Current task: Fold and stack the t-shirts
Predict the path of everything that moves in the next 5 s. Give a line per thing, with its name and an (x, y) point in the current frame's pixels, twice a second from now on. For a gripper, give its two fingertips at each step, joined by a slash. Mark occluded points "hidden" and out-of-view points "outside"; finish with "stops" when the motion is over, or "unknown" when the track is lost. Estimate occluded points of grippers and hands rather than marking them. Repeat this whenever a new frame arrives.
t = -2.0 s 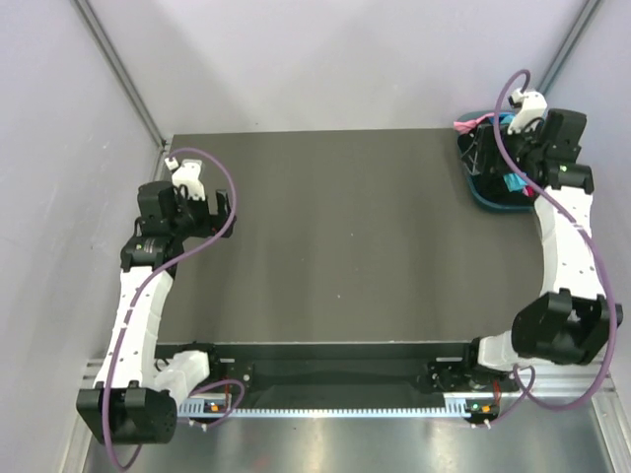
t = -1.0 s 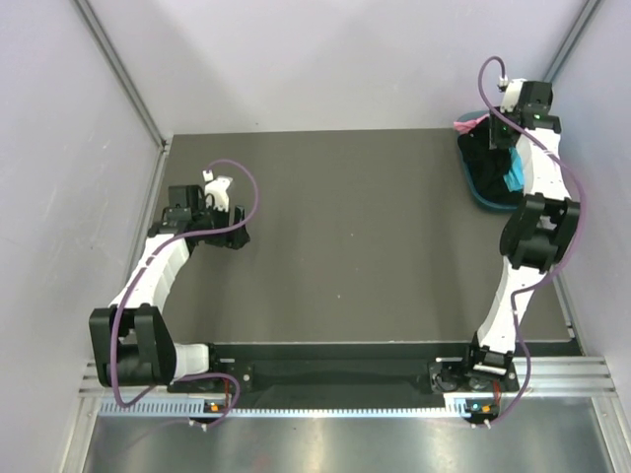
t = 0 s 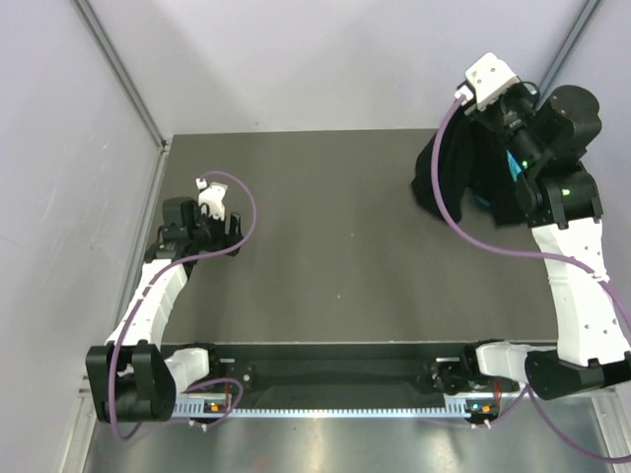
black t-shirt with blue star print: (469, 169) (423, 201) (428, 149) (368, 162) (334, 235) (359, 244) stops
robot's left gripper: (220, 233)/(244, 240) (220, 234)/(242, 241) (223, 236)/(244, 243) (223, 237)/(244, 244) (223, 238)/(245, 246) (226, 243)/(247, 250) (225, 246)/(245, 253) (221, 250)/(241, 256) stops
robot's right gripper: (483, 73)/(483, 73) (446, 84)/(447, 84) (432, 21)/(433, 21) outside (418, 87)/(418, 87) (465, 178)/(482, 162) (363, 252)/(363, 231) (332, 309)/(325, 294) (317, 311)/(311, 298) (317, 312)/(312, 300) (319, 315)/(315, 304)

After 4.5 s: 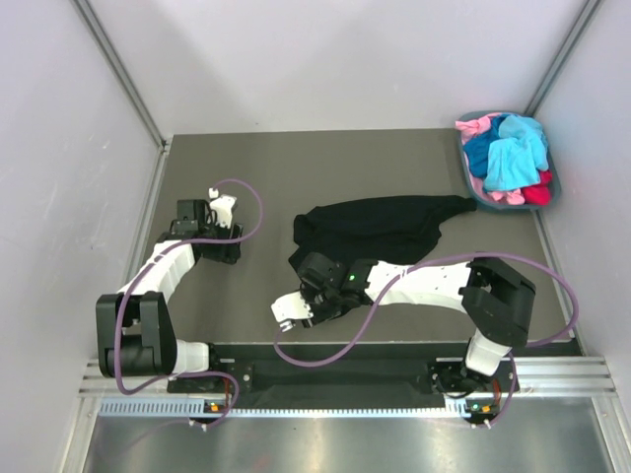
black t-shirt with blue star print: (360, 244) (360, 244) (360, 244) (366, 230) (369, 226) (369, 231) (369, 233) (391, 182) (366, 217) (335, 236) (333, 237)
robot's left gripper: (220, 250)/(240, 256) (220, 250)/(239, 256) (220, 250)/(239, 256) (237, 237)/(254, 246) (286, 260)/(296, 268) (299, 292)/(305, 301) (295, 301)/(295, 301) (252, 176)/(252, 176) (230, 227)/(230, 227) (235, 240)/(249, 261) (278, 193)/(293, 204)
robot's right gripper: (317, 312)/(312, 300) (319, 315)/(315, 305) (316, 299)/(316, 299) (373, 154)/(373, 154) (429, 137)/(430, 137) (435, 141)/(435, 141) (439, 144)/(439, 144) (494, 57)/(494, 57) (496, 126)/(496, 126) (479, 202)/(479, 202) (466, 219)/(466, 219)

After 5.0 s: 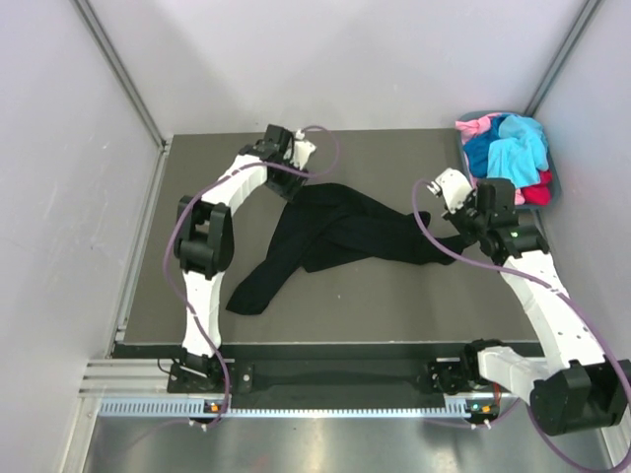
black t-shirt with blue star print: (333, 237) (333, 237) (333, 237) (333, 238) (333, 238) (333, 238) (333, 238) (333, 237) (334, 223) (332, 197) (332, 188)
robot's left gripper: (279, 190)/(294, 201) (287, 172)/(302, 179) (295, 181)/(306, 185) (287, 188)/(302, 194) (282, 180)/(297, 186) (286, 190)/(298, 195) (289, 194)/(300, 198) (296, 194)/(296, 194) (266, 137)/(266, 137) (207, 138)/(207, 138) (167, 132)/(167, 132)
robot's right gripper: (465, 220)/(465, 220) (460, 220)/(460, 220) (458, 221)/(458, 221) (456, 222)/(457, 222) (455, 228)/(455, 228) (454, 232)/(454, 232) (453, 231)/(453, 231) (453, 233)/(453, 233) (474, 164)/(474, 164) (514, 99)/(514, 99) (555, 88)/(556, 88)

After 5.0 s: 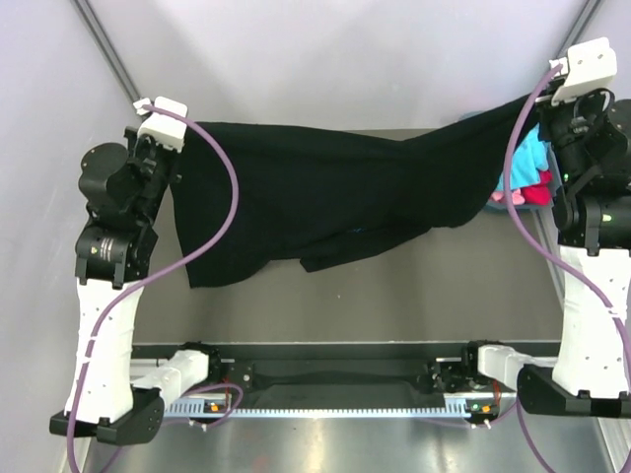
black t-shirt with blue star print: (331, 188) (347, 177) (375, 172) (360, 201) (357, 203) (372, 167) (377, 183) (366, 221) (341, 255) (344, 241) (347, 227)
robot's left gripper: (168, 131)/(168, 131) (156, 122)/(156, 122) (115, 103)/(115, 103) (31, 98)/(31, 98) (140, 71)/(140, 71) (132, 83)/(132, 83) (54, 106)/(54, 106) (115, 59)/(115, 59) (213, 138)/(213, 138) (240, 131)/(240, 131) (236, 118)/(236, 118)
robot's right gripper: (555, 87)/(555, 87) (583, 62)/(583, 62) outside outside outside outside outside outside (506, 112)/(506, 112) (473, 102)/(474, 102) (465, 77)/(465, 77)

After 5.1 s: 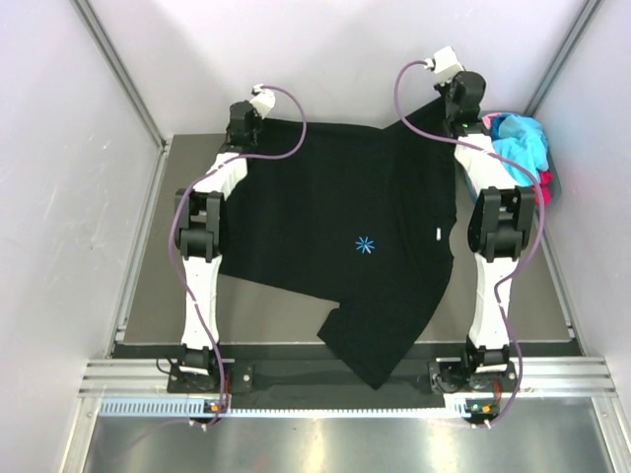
black t-shirt with blue star print: (348, 224) (346, 230) (344, 236) (342, 235) (341, 233) (342, 230) (341, 239) (340, 241) (339, 246) stops
robot's left gripper: (237, 119)/(237, 119) (241, 137)/(241, 137) (229, 138)/(229, 138) (223, 129)/(223, 129) (228, 133)/(228, 133) (227, 126)/(227, 126) (227, 144)/(227, 144) (227, 152)/(227, 152) (224, 155)/(224, 155) (226, 168)/(226, 168) (224, 175)/(224, 175)
robot's right gripper: (463, 81)/(463, 81) (460, 113)/(460, 113) (459, 135)/(459, 135) (463, 149)/(463, 149) (479, 129)/(479, 129) (481, 126)/(481, 126) (474, 147)/(474, 147) (467, 165)/(467, 165) (462, 186)/(462, 186) (450, 207)/(450, 207) (443, 216)/(443, 216)

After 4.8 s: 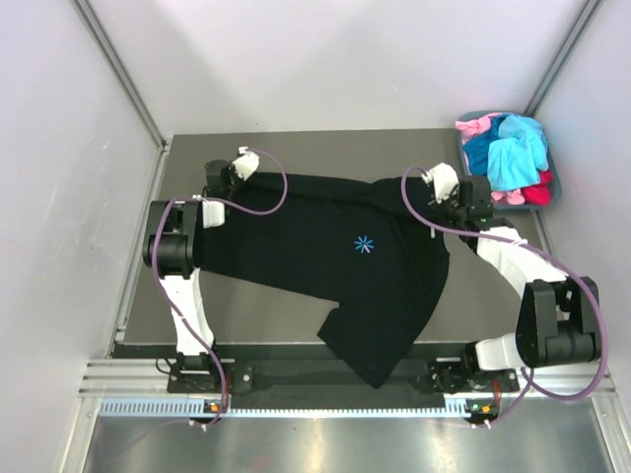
robot's left gripper: (224, 177)/(224, 177) (223, 169)/(223, 169) (220, 177)/(220, 177) (220, 187)/(220, 187) (219, 189)/(219, 189) (217, 188)/(217, 188) (214, 187)/(219, 191) (209, 160)/(220, 165) (220, 172)/(231, 176) (221, 180)/(232, 184) (222, 184)/(232, 188)
robot's right gripper: (444, 214)/(444, 214) (440, 221)/(441, 221) (434, 230)/(434, 230) (433, 234)/(433, 234) (431, 236)/(431, 236) (430, 238)/(430, 238) (426, 243)/(429, 240) (412, 206)/(420, 199) (398, 197)/(404, 193) (397, 199)/(403, 194) (398, 205)/(404, 201)

